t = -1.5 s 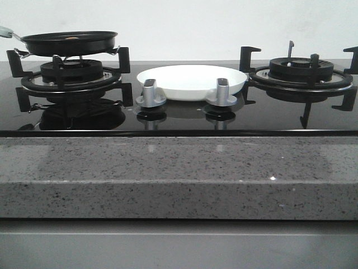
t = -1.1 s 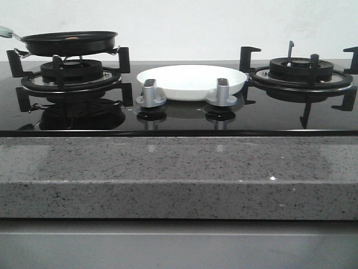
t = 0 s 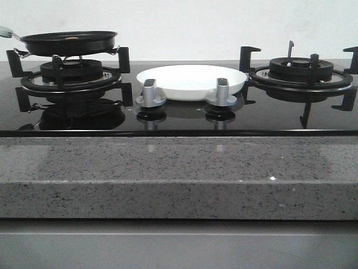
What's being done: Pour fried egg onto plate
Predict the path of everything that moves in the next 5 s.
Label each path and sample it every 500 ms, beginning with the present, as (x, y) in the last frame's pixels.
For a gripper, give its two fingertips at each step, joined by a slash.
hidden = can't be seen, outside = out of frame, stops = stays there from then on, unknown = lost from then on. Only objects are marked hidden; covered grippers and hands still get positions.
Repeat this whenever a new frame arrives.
robot's right gripper: outside outside outside outside outside outside (270, 36)/(290, 38) (240, 61)/(254, 62) (232, 78)/(244, 79) (230, 81)/(239, 83) (233, 76)/(234, 77)

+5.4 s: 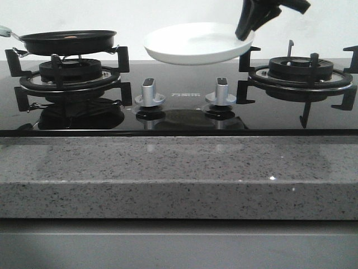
white plate: (199, 44) (186, 13) (181, 61) (179, 79) stops
robot's right gripper: (241, 42)/(242, 42) (234, 6)/(236, 6) (232, 58)/(234, 58) (235, 66)/(237, 67) stops

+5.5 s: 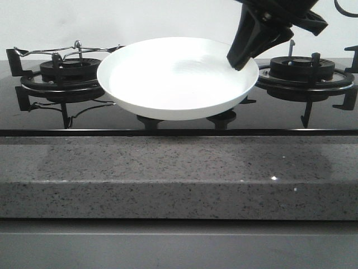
black frying pan: hidden (124, 9) (144, 16) (156, 12) (153, 11) (161, 8) (171, 3) (144, 1) (107, 0) (73, 20) (70, 39)
fried egg: hidden (121, 12) (134, 25) (143, 23) (141, 30) (151, 70) (155, 87) stops

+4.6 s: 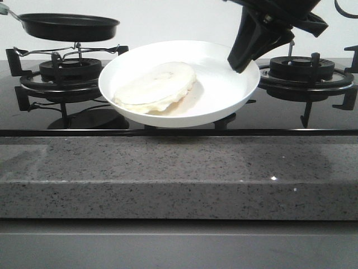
black frying pan: (67, 27) (70, 41) stops
robot's left gripper: outside outside outside outside/(1, 1) (2, 39)/(7, 5) (3, 35)/(6, 23) outside outside outside outside outside

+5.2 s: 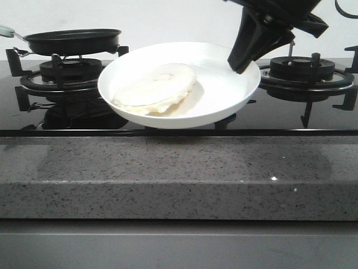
white plate: (179, 85) (182, 42) (183, 72) (190, 79) (191, 81) stops
fried egg: (154, 89) (162, 44) (165, 74) (170, 78) stops
robot's right gripper: (235, 69)/(237, 69) (227, 39)/(229, 39) (224, 69)/(226, 70) (234, 77)/(235, 77) (239, 72)/(251, 74) (269, 48)/(269, 48) (324, 28)/(324, 28) outside outside outside outside

